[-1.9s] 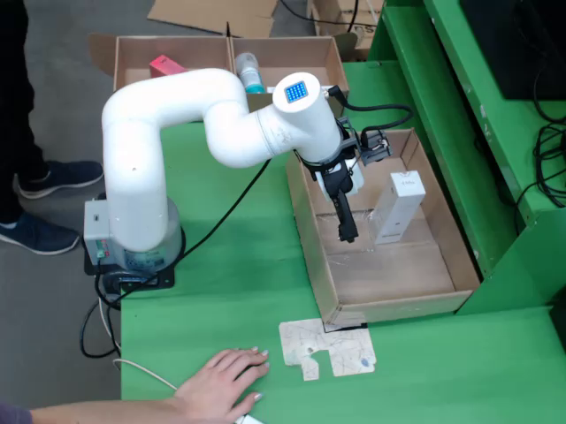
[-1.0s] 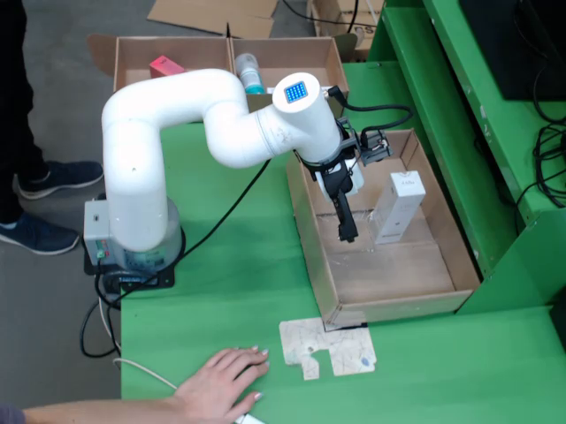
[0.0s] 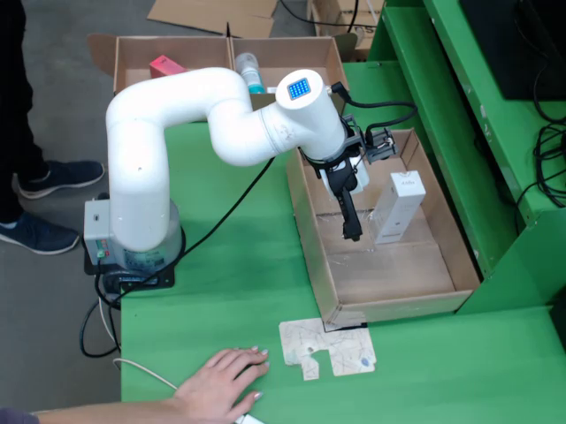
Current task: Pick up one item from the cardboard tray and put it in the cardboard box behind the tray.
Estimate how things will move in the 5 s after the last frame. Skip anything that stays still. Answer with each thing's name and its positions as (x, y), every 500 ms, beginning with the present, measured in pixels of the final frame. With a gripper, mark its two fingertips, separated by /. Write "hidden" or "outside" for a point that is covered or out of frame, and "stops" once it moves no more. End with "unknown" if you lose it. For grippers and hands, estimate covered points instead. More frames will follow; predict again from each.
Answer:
robot gripper: (354, 238)/(339, 185) (357, 238)/(342, 184) (362, 234)/(347, 180) (365, 230)/(350, 177) (368, 227)/(354, 174) (376, 224)/(361, 171) (383, 223)/(368, 170) (387, 227)/(372, 174) (391, 231)/(377, 177) (397, 231)/(383, 178) (392, 247)/(382, 191)

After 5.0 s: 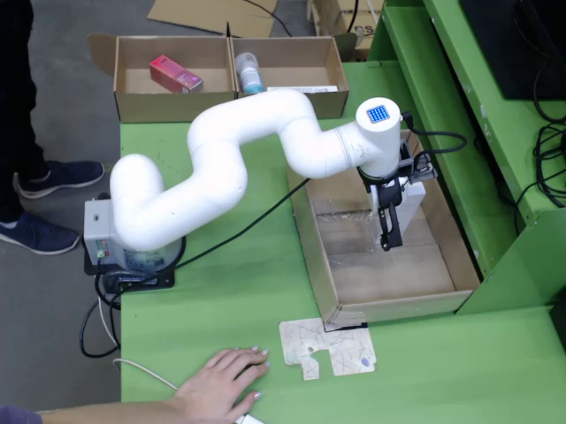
robot gripper: (392, 247)/(382, 191) (414, 235)/(399, 181) (419, 226)/(402, 173) (414, 226)/(398, 173) (412, 224)/(397, 172) (413, 221)/(398, 169) (411, 221)/(396, 169) (407, 223)/(393, 171) (404, 225)/(390, 172) (405, 225)/(391, 172) (409, 223)/(394, 170)

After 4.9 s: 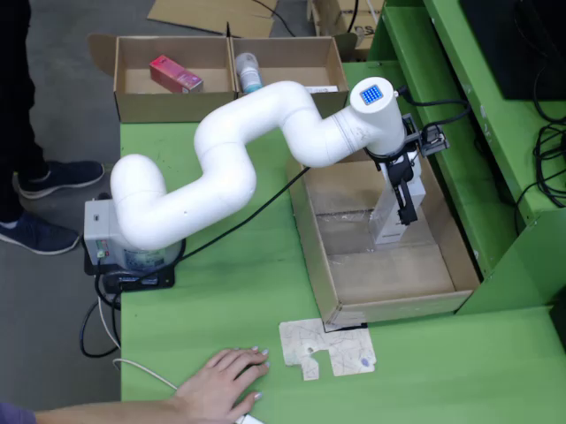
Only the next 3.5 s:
robot gripper: (409, 223)/(394, 170) (410, 223)/(395, 170) (411, 223)/(396, 170) (411, 223)/(396, 170) (411, 222)/(396, 170) (409, 217)/(398, 175) (408, 212)/(399, 179) (407, 208)/(400, 183)

